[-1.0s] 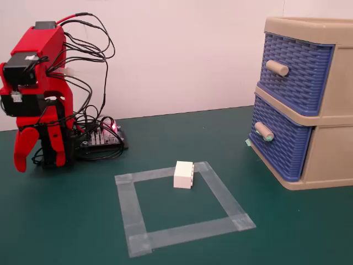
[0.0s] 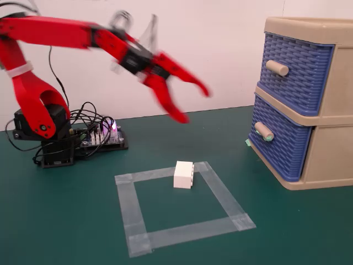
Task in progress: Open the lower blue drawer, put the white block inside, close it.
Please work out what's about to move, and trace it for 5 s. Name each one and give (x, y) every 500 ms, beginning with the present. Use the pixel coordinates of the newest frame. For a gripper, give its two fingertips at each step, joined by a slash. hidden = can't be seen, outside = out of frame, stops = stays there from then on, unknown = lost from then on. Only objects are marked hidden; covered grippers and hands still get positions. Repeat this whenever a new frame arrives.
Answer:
white block: (184, 174) (184, 174) (184, 174) (184, 174) (184, 174) (184, 174) (184, 174) (186, 169) (214, 91) (258, 88) hidden
blue drawer with green-marked handle: (305, 134) (306, 134) (305, 134) (299, 135) (265, 139) (260, 139) stops
red robot gripper: (187, 122)/(208, 96) (242, 137)/(253, 108) (262, 140)/(268, 115) (257, 140)/(262, 124) (220, 146)/(227, 130) (200, 157)/(216, 145) (183, 168)/(208, 161) (169, 173)/(202, 171) (203, 100)/(228, 87) (244, 97)/(267, 81) (185, 76)/(219, 61)

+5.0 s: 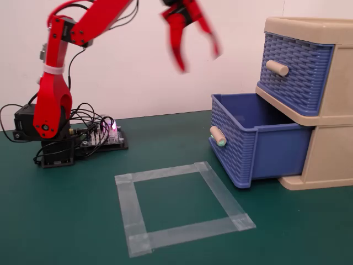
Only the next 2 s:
blue drawer with green-marked handle: (260, 139) (276, 137) (302, 135) (307, 134) (307, 134)
red robot gripper: (184, 72)/(218, 56) (206, 134)/(238, 130) (187, 94)/(224, 82) (68, 135)/(106, 126) (16, 167)/(55, 162)

